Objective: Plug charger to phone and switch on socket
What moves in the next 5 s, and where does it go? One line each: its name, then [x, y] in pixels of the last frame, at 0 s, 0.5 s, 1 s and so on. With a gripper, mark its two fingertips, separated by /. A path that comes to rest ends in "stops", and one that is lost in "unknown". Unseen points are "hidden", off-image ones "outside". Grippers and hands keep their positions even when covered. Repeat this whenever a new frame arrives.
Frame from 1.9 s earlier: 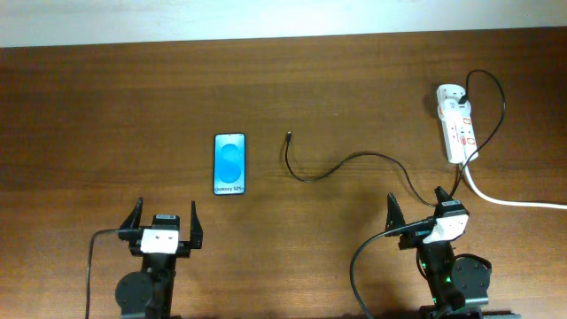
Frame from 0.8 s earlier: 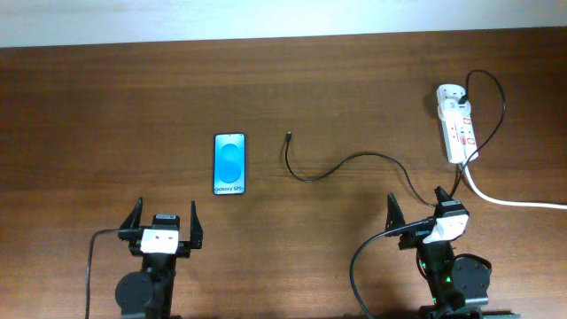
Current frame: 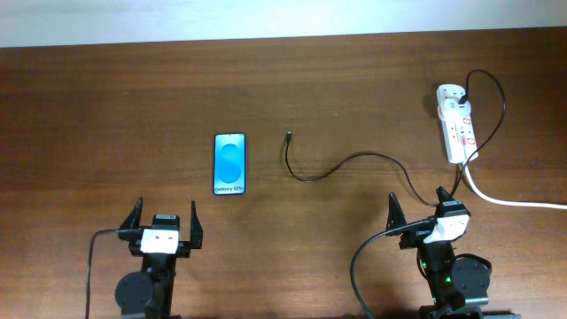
blue-screen smartphone: [229, 164] [229, 164] [229, 164] [229, 164] [229, 164] [229, 164] [229, 164] [229, 164] [228, 164] [228, 166] [241, 152]
robot's left gripper: [142, 200]/[191, 203] [146, 191]/[197, 198] [169, 128]/[214, 148] [180, 105]/[217, 110] [210, 145]/[249, 144] [212, 158]/[249, 157] [210, 158]/[248, 155] [210, 161]/[247, 158] [213, 165]/[246, 163] [213, 165]/[243, 164] [227, 151]/[257, 141]
robot's right gripper: [393, 194]/[438, 188] [393, 194]/[438, 187] [403, 173]/[455, 165] [381, 144]/[426, 143] [372, 150]/[413, 152] stops

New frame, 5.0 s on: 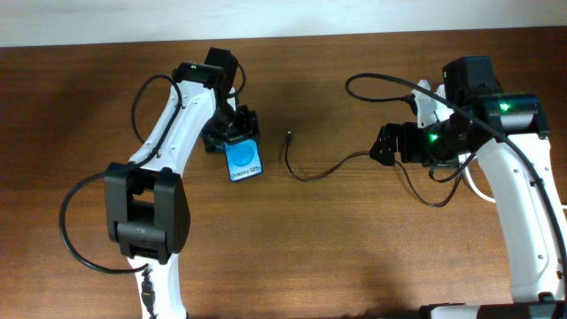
blue-screen smartphone: [241, 152] [265, 151] [276, 129] [279, 123] [253, 137] [248, 152] [248, 154] [248, 153] [254, 154] [274, 151] [311, 116]
robot's left gripper: [227, 151]/[257, 141] [264, 163]/[287, 141] [282, 144]/[290, 108] [274, 138]/[279, 102] [247, 158]/[256, 128] [240, 166]/[251, 139] [241, 168]/[253, 141] [243, 167]/[254, 140] [247, 168]/[258, 140] [249, 164]/[257, 145] [275, 132]/[297, 107]
robot's right gripper: [372, 153]/[413, 155] [372, 150]/[413, 152] [372, 150]/[413, 152] [372, 150]/[413, 152] [363, 121]/[400, 134] [304, 130]/[329, 142] [274, 144]/[297, 156] [265, 148]/[285, 159] [260, 155]/[269, 159] [266, 159]/[267, 159] [319, 128]/[319, 128]

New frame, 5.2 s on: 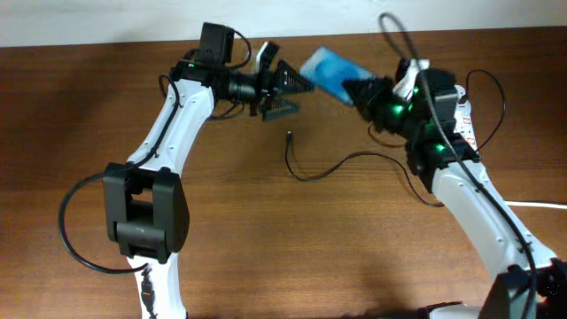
blue-screen smartphone: [338, 76] [334, 56] [325, 50] [312, 55] [303, 53] [272, 56] [231, 78] [225, 90] [216, 90] [207, 89] [207, 89]
robot's left gripper: [299, 106]/[312, 86] [303, 64]/[310, 44] [302, 57]/[307, 41] [310, 53]/[313, 43] [315, 50]/[315, 49] [280, 53]/[280, 52] [242, 80]/[242, 80] [236, 88]/[236, 88] [235, 89]/[236, 88] [216, 86]/[216, 85] [216, 86]/[216, 85]
robot's right gripper: [347, 83]/[347, 83] [330, 64]/[330, 64] [317, 69]/[317, 69] [308, 67]/[308, 67] [307, 63]/[306, 68] [308, 67]/[326, 93] [329, 150]/[351, 162] [312, 124]/[327, 129] [291, 129]/[302, 133] [287, 140]/[295, 142] [285, 141]/[286, 141]

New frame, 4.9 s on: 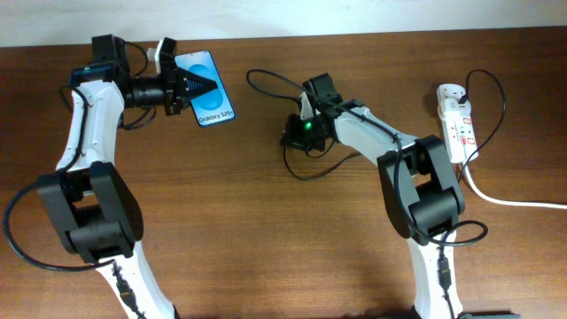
blue-screen smartphone: [205, 89] [216, 90] [244, 96] [256, 92] [268, 88] [273, 86] stops
black charging cable: [403, 167] [400, 168] [398, 175] [392, 174] [386, 173] stops
robot's left gripper: [216, 86]/[216, 85] [228, 88]/[228, 87] [255, 93]/[255, 93] [263, 81]/[263, 81] [277, 81]/[277, 81] [284, 84]/[284, 84] stops
robot's right gripper: [284, 140]/[287, 141] [294, 117]/[294, 117] [304, 138]/[304, 138] [276, 152]/[276, 152] [270, 149]/[270, 149] [272, 147]/[273, 147] [273, 146]/[274, 146] [277, 142]/[278, 142] [275, 141]/[275, 141] [278, 138]/[278, 138] [281, 138]/[281, 138]

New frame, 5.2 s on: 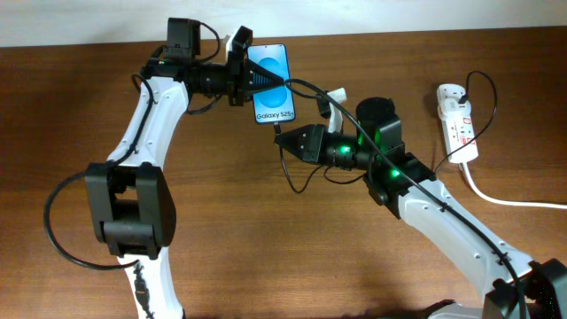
blue-screen smartphone: [271, 83] [273, 83] [274, 83] [274, 93] [261, 126] [270, 138] [269, 146] [263, 151] stops
black charging cable: [385, 170] [385, 170] [385, 170] [385, 175] [379, 188] [386, 183] stops
robot's left gripper: [283, 82]/[283, 82] [284, 82]/[284, 82] [285, 82]/[285, 82] [281, 80]/[281, 80] [268, 134]/[268, 134] [276, 137]/[277, 136] [273, 148]/[277, 147] [265, 153]/[282, 148] [259, 156]/[288, 147] [254, 153]/[285, 143] [239, 144]/[273, 138]
robot's right gripper: [280, 137]/[280, 137] [279, 136]/[280, 136] [280, 136]/[280, 136] [285, 125]/[295, 129] [306, 134]/[326, 143] [306, 141]/[326, 149] [306, 141]/[326, 149] [306, 141]/[326, 149] [306, 141]/[327, 149] [306, 141]/[327, 149] [313, 152]/[332, 160]

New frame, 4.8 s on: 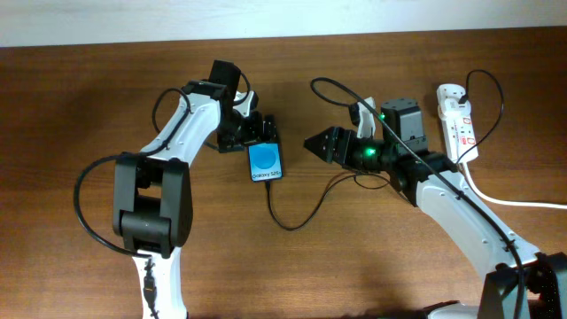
robot's left gripper: [245, 148]/[279, 140] [214, 88]/[252, 87] [211, 73]/[250, 75] stops
robot's right gripper: [308, 143]/[327, 150] [352, 134]/[383, 142] [561, 123]/outside [528, 123]/[549, 153] [484, 115]/[512, 137] [472, 118]/[502, 136] [471, 117]/[502, 135] [468, 120]/[499, 137] [479, 117]/[509, 139] [471, 115]/[503, 135] [470, 116]/[502, 136]

